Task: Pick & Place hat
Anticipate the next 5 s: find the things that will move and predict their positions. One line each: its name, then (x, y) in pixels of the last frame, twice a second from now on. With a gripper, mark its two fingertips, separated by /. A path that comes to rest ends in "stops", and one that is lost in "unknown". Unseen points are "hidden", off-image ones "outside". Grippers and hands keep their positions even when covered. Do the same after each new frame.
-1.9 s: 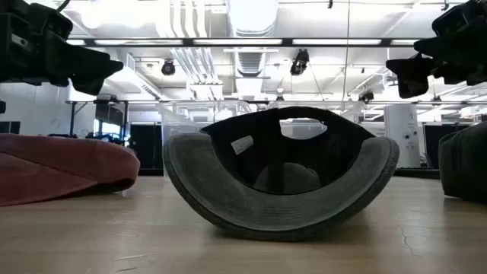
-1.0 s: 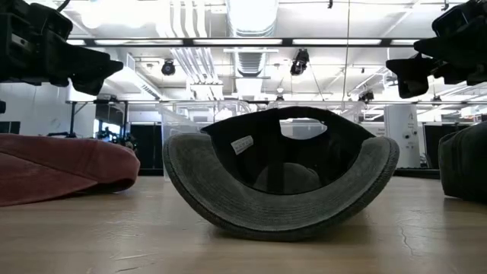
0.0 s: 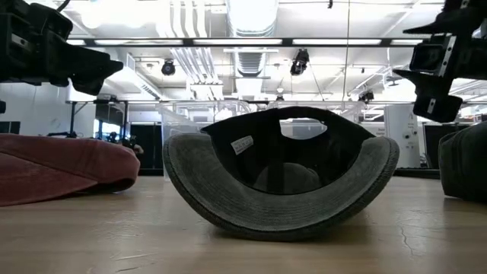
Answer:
black cap: (469, 162) (469, 162) (469, 162) (469, 162) (471, 160) (440, 133) (358, 73) (294, 31) (298, 61) (302, 91) (308, 118)
robot's right gripper: (404, 34)/(395, 70) (429, 45)/(425, 85) (448, 109)/(439, 133) outside/(456, 146) outside/(485, 173) outside outside (288, 9)/(288, 9) (284, 72)/(284, 72) (300, 118)/(301, 121) (317, 76)/(320, 84)

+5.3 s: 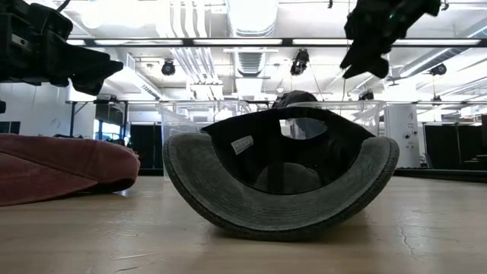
dark cap with grey brim: (281, 174) (281, 174) (279, 174) (275, 174) (271, 120) (267, 31) (284, 25) (307, 39) (327, 58) (332, 90) (323, 100)
robot's left gripper: (119, 69)/(109, 64) (119, 69)/(109, 64) (119, 69)/(109, 64) (119, 70)/(109, 64) (119, 71)/(109, 65) (119, 71)/(109, 65) (119, 71)/(109, 66) (119, 72)/(109, 66) (120, 71)/(109, 66) (121, 60)/(111, 50) (110, 3)/outside
robot's right gripper: (340, 66)/(342, 75) (384, 72)/(391, 87) (379, 122)/(399, 137) (347, 144)/(374, 163) (348, 169)/(356, 174) (311, 70)/(312, 71) (328, 21)/(328, 21) (336, 8)/(337, 9) (362, 47)/(362, 47) (356, 84)/(356, 84) (341, 119)/(347, 117)

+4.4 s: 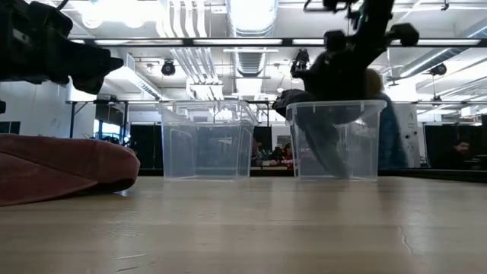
black cap: (314, 132) (310, 139) (307, 146) (304, 153) stops
dark cap with grey brim: (333, 88) (325, 98) (317, 108) (308, 119) (310, 119) stops
maroon cap: (59, 168) (59, 168) (59, 168) (59, 168) (57, 169) (55, 170) (52, 171) (48, 170) (56, 174) (73, 169) (73, 169)
clear plastic bin: (336, 140) (329, 140) (322, 141) (314, 141) stops
robot's left gripper: (120, 67)/(110, 61) (113, 11)/outside (119, 19)/outside (102, 89)/(105, 78) (50, 110)/(37, 101) (25, 119)/outside (4, 153)/outside outside (18, 163)/outside (56, 101)/(43, 99) (5, 142)/outside
robot's right gripper: (359, 72)/(359, 72) (340, 116)/(345, 115) (336, 112)/(348, 111) (311, 73)/(325, 71) (304, 57)/(317, 56) stops

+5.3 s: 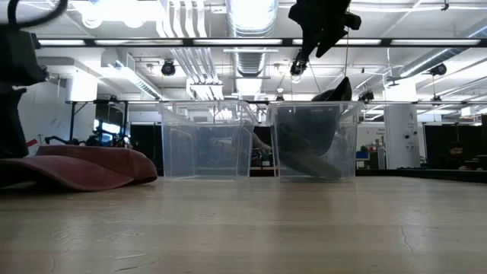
maroon cap: (75, 169) (78, 168) (81, 167) (81, 167) (81, 167) (150, 169) (244, 172) (269, 173) (269, 173) (304, 168) (309, 169)
robot's left gripper: (24, 151)/(3, 164) (36, 148)/(24, 164) (38, 83)/(46, 79) (44, 105)/(63, 91) (74, 103)/(85, 106) (110, 184)/(123, 180) (180, 120)/(188, 106) (168, 124)/(173, 116) (173, 148)/(168, 145) (214, 185)/(214, 183) (244, 152)/(247, 144)
robot's right gripper: (304, 58)/(316, 57) (304, 58)/(316, 57) (304, 58)/(316, 57) (305, 60)/(316, 58) (293, 55)/(303, 57) (287, 30)/(297, 34) (295, 20)/(301, 34) (382, 32)/(387, 53) (364, 79)/(392, 111) (335, 171)/(362, 185) (300, 126)/(317, 138)

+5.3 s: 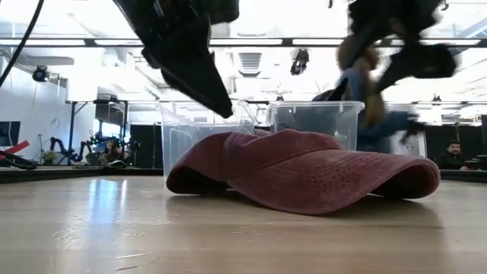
maroon cap: (301, 170) (284, 170) (266, 170) (250, 131) (236, 68) (224, 32) (219, 109) (214, 141) (210, 142) (212, 143) (215, 147)
robot's left gripper: (228, 112)/(228, 107) (237, 131)/(238, 131) (204, 164)/(202, 164) (211, 151)/(208, 145) (181, 112)/(182, 106) outside outside outside (179, 13)/outside (180, 13)/outside (142, 37)/(136, 23)
robot's right gripper: (347, 70)/(370, 94) (428, 88)/(479, 130) (369, 143)/(420, 194) (301, 114)/(327, 152) (292, 90)/(293, 91) outside (233, 75)/(233, 76) (218, 72)/(228, 79) (282, 14)/(287, 30) (365, 9)/(363, 28) (372, 19)/(368, 39)

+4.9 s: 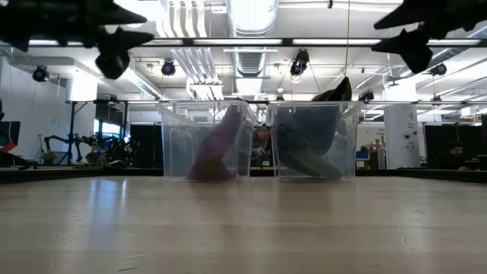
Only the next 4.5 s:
robot's left gripper: (150, 30)/(145, 15) (125, 57)/(118, 43) (124, 64)/(117, 50) (123, 70)/(115, 64) stops
robot's right gripper: (375, 29)/(371, 48) (379, 15)/(373, 35) (376, 47)/(371, 64) (378, 79)/(374, 93) (382, 104)/(378, 115) (382, 105)/(378, 117) (404, 53)/(387, 66) (415, 50)/(393, 59) (413, 58)/(391, 67) (413, 58)/(391, 67)

